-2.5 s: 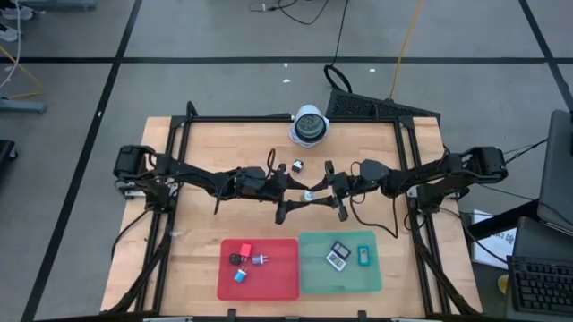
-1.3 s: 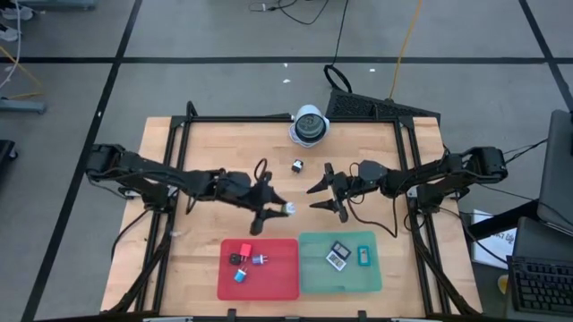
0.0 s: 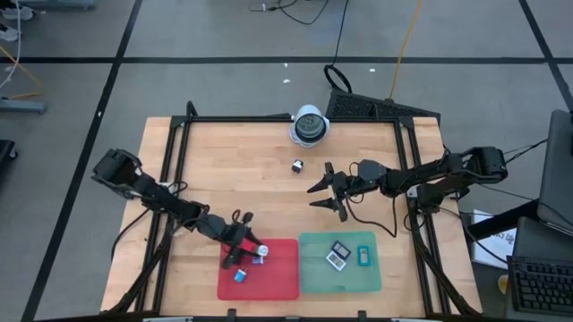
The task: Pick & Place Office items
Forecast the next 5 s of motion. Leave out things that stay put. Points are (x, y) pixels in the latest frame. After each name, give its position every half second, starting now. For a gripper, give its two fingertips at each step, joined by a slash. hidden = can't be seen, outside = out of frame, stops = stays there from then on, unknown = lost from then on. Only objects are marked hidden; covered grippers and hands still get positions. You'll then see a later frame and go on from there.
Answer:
black and white charger plug: (297, 166) (297, 166) (297, 166) (297, 166) (295, 163) (288, 170) (285, 174) (285, 174) (285, 174) (286, 178) (286, 182)
purple charger plug: (259, 259) (255, 267) (253, 271) stops
robot's left gripper: (263, 249)/(260, 257) (265, 245)/(262, 254) (267, 232)/(265, 239) (270, 218)/(268, 226) (269, 218)/(268, 226) (269, 218)/(268, 225) (269, 218)/(268, 225) (269, 218)/(268, 225) (270, 217)/(268, 225) (271, 196)/(272, 200) (276, 181)/(281, 189)
robot's right gripper: (310, 202)/(307, 192) (309, 202)/(307, 192) (306, 183)/(308, 173) (298, 174)/(304, 162) (296, 169)/(302, 158) (290, 188)/(291, 176) (287, 178)/(289, 165) (282, 179)/(285, 167) (284, 178)/(286, 171) (287, 181)/(287, 173) (286, 187)/(286, 179)

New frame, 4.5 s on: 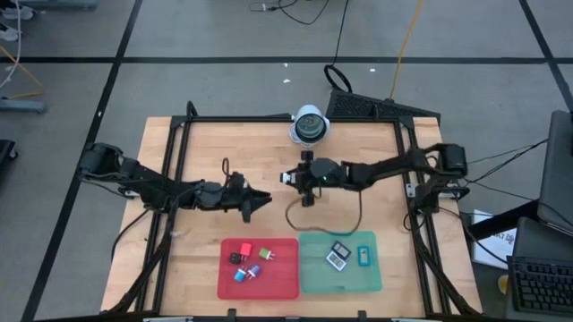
robot's left gripper: (271, 196)/(272, 200) (276, 181)/(281, 189) (275, 170)/(281, 178) (281, 181)/(285, 187) (285, 185)/(288, 190) (285, 185)/(288, 190) (275, 180)/(276, 188) (266, 227)/(264, 237) (257, 243)/(255, 252) (256, 253)/(253, 262) (250, 242)/(247, 259)
robot's right gripper: (287, 181)/(287, 173) (286, 187)/(286, 179) (287, 193)/(286, 185) (283, 189)/(283, 181) (284, 188)/(284, 180) (284, 188)/(284, 179) (287, 193)/(290, 172) (311, 166)/(318, 146) (330, 154)/(339, 137) stops

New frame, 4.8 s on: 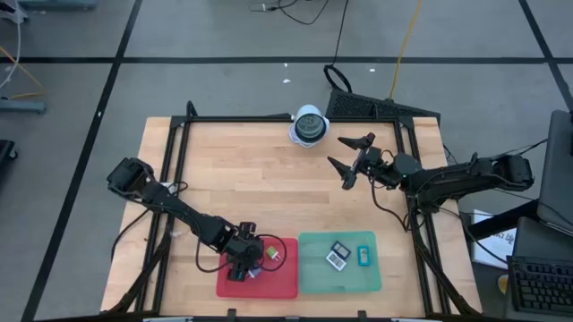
robot's left gripper: (256, 250)/(253, 265) (251, 224)/(247, 245) (220, 174)/(223, 195) (229, 186)/(227, 205) (224, 188)/(220, 206) stops
robot's right gripper: (329, 155)/(338, 138) (328, 156)/(337, 139) (328, 156)/(337, 139) (328, 157)/(336, 140) (346, 168)/(352, 150) (357, 170)/(363, 153) (355, 186)/(357, 168) (357, 195)/(358, 176) stops

